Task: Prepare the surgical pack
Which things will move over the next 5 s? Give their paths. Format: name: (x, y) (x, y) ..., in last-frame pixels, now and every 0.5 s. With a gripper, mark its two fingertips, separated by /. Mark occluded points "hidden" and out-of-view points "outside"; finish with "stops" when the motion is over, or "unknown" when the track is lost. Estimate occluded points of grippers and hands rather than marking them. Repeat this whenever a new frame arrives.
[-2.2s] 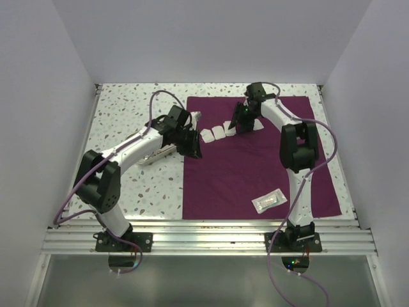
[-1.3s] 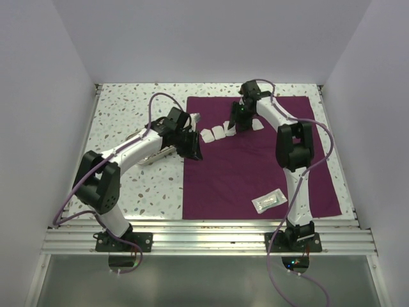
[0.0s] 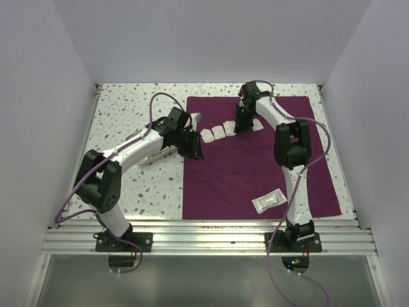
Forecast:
white gauze pad: (229, 129) (229, 128) (229, 127) (229, 128) (230, 130) (230, 130) (230, 128) (228, 125) (221, 129) (215, 132) (217, 132)
robot's right gripper: (235, 132)/(236, 132) (233, 128)/(233, 128) (233, 126)/(233, 126) (234, 127)/(234, 127) (235, 134)/(235, 134) (231, 135)/(235, 136) (232, 135)/(233, 135) (232, 123)/(232, 123) (216, 127)/(216, 127) (217, 135)/(217, 135) (221, 136)/(221, 136)

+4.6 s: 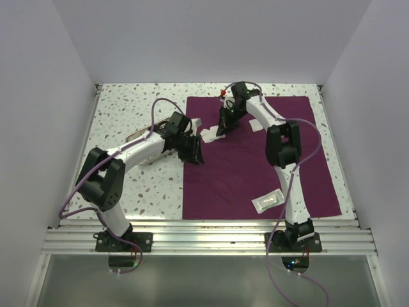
robot's right gripper: (218, 136)/(218, 136) (222, 135)/(222, 135) (220, 134)/(224, 134) (219, 133)/(227, 135) (220, 134)/(226, 135) (221, 135)/(223, 135) (221, 133)/(221, 133) (221, 132)/(221, 132) (219, 131)/(224, 131) stops

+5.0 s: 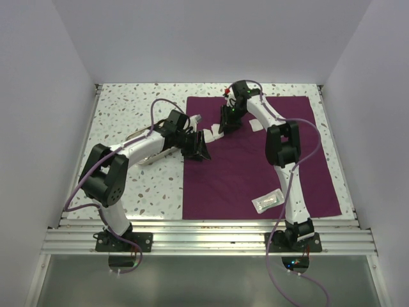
white gauze pad: (217, 131) (217, 131) (219, 127) (220, 124) (214, 137) (210, 141) (207, 145) (206, 147) (200, 142) (175, 136) (170, 135)
white gauze pad: (218, 132) (217, 132) (219, 129) (220, 127) (214, 139) (210, 142) (207, 145) (206, 148) (200, 143) (176, 138) (170, 136)
robot's left gripper: (203, 160)/(210, 158) (203, 160)/(210, 158) (199, 153)/(209, 149) (203, 144)/(211, 137) (208, 140)/(212, 132) (207, 145)/(213, 136) (208, 148)/(211, 139) (207, 145)/(208, 141) (202, 139)/(202, 139) (176, 134)/(176, 134) (170, 132)/(172, 130)
robot's right gripper: (219, 133)/(224, 134) (221, 133)/(221, 133) (221, 127)/(221, 127) (225, 125)/(225, 125) (215, 139)/(215, 139) (213, 138)/(213, 138) (209, 144)/(209, 144) (209, 147)/(209, 147) (209, 141)/(219, 142) (226, 137)/(240, 139) (228, 141)/(244, 144)

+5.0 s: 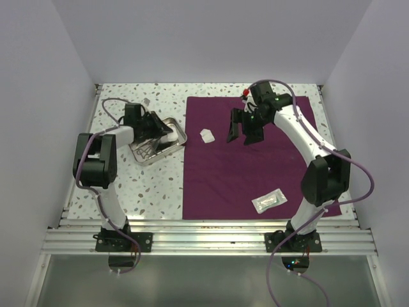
white gauze pad: hidden hidden (256, 125) (256, 125) (256, 125) (242, 123) (225, 121) (211, 120) (205, 125) (204, 132) (204, 135)
robot's left gripper: (170, 132)/(172, 131) (158, 139)/(170, 132) (158, 135)/(170, 129) (167, 132)/(178, 127) (169, 133)/(180, 128) (170, 134)/(181, 129) (171, 134)/(182, 129) (168, 134)/(179, 129) stops
robot's right gripper: (228, 141)/(244, 144) (229, 136)/(250, 139) (251, 122)/(264, 128) (260, 120)/(270, 127) (256, 127)/(263, 131) (260, 126)/(262, 127) (251, 117)/(251, 117) (213, 113)/(213, 113) (208, 120)/(208, 120) (206, 127)/(206, 127) (208, 132)/(208, 132)

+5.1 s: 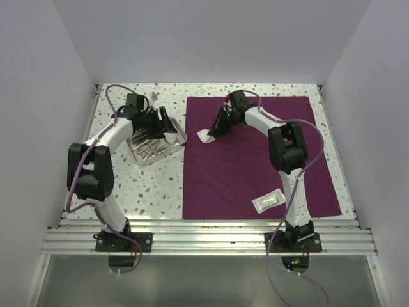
white gauze pad: (204, 136) (205, 136) (205, 137) (205, 137) (204, 137) (201, 135) (191, 125) (185, 129) (184, 131) (183, 134) (177, 136)
white gauze pad: (207, 136) (207, 136) (207, 136) (207, 136) (205, 136) (202, 135) (192, 125) (186, 129) (184, 131) (183, 135) (177, 136)
robot's left gripper: (166, 136)/(176, 131) (166, 137)/(176, 133) (166, 138)/(176, 133) (166, 138)/(176, 133) (165, 138)/(175, 133) (167, 136)/(178, 130) (178, 135)/(185, 127) (186, 135)/(191, 124) (186, 135)/(190, 124) (184, 133)/(185, 130) (180, 130)/(180, 130)
robot's right gripper: (209, 134)/(209, 134) (210, 130)/(216, 132) (208, 134)/(215, 136) (207, 137)/(212, 138) (210, 138)/(210, 138) (206, 136)/(206, 136) (196, 121)/(196, 121) (190, 125)/(190, 125) (188, 128)/(188, 128) (187, 132)/(187, 132) (188, 130)/(195, 134)

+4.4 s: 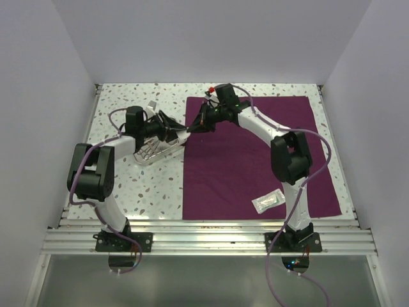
white gauze pad: (183, 134) (178, 136) (172, 137) (169, 136) stops
white gauze pad: (183, 134) (178, 136) (173, 138) (170, 137) stops
robot's left gripper: (184, 133)/(186, 128) (182, 132)/(182, 132) (170, 137)/(170, 137) (171, 135)/(171, 135) (167, 133)/(171, 127) (156, 135)/(166, 126) (162, 134)/(174, 130) (168, 135)/(178, 132) stops
robot's right gripper: (188, 132)/(188, 132) (186, 130)/(192, 134) (214, 138)/(223, 142) (221, 143)/(230, 147) (226, 146)/(236, 150) (250, 156)/(263, 161) (274, 191)/(282, 197) (277, 191)/(293, 203) (267, 190)/(284, 204) (266, 194)/(280, 209) (266, 193)/(278, 207)

